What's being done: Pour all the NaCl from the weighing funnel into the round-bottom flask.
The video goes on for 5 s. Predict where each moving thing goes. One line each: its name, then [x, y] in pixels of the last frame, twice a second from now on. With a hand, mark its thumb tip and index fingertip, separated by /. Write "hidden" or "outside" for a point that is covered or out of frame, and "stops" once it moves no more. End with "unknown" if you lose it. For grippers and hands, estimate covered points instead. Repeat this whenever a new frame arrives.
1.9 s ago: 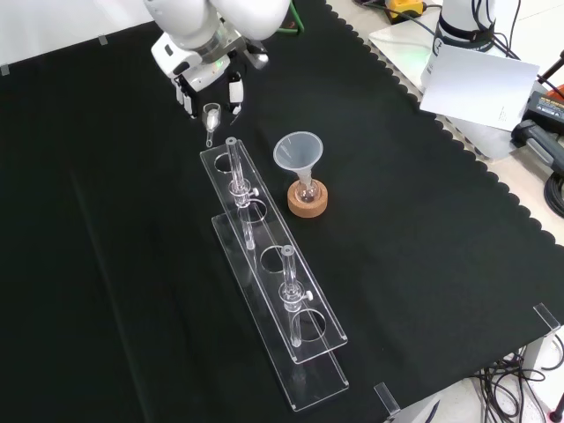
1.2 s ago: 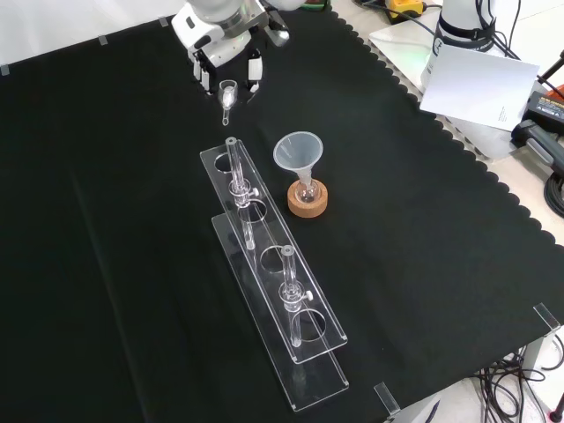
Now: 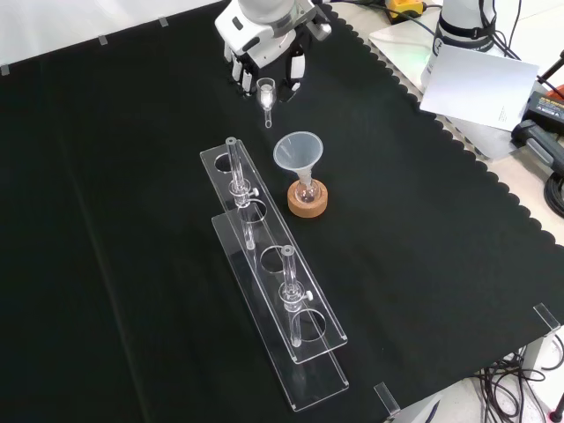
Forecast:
clear glass weighing funnel: [267, 99] [273, 94] [283, 95] [286, 101] [287, 106] [288, 109] stops
white NaCl powder: [266, 97] [273, 93] [283, 94] [286, 100] [286, 104] [287, 106] [288, 107] [289, 108] [290, 111] [290, 115] [296, 144]
white and black robot hand: [284, 94]/[253, 93] [289, 90]/[259, 90] [298, 90]/[269, 91] [301, 95]/[272, 97] [302, 99]/[272, 103] [303, 100]/[273, 107] stops

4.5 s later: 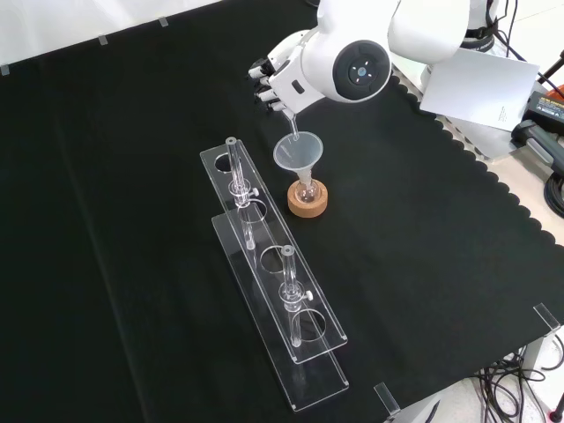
clear glass weighing funnel: [290, 112] [290, 112] [290, 111] [290, 111] [291, 112] [292, 113] [292, 111] [292, 112] [290, 111] [287, 110] [280, 103]
white NaCl powder: [290, 115] [296, 144] [303, 173] [308, 197] stops
white and black robot hand: [304, 101]/[274, 109] [303, 101]/[274, 111] [303, 101]/[275, 112] [302, 100]/[275, 113] [303, 101]/[276, 115] [303, 103]/[277, 118] [303, 102]/[277, 117] [304, 102]/[277, 117] [302, 100]/[275, 114] [300, 98]/[271, 108] [295, 93]/[264, 100]

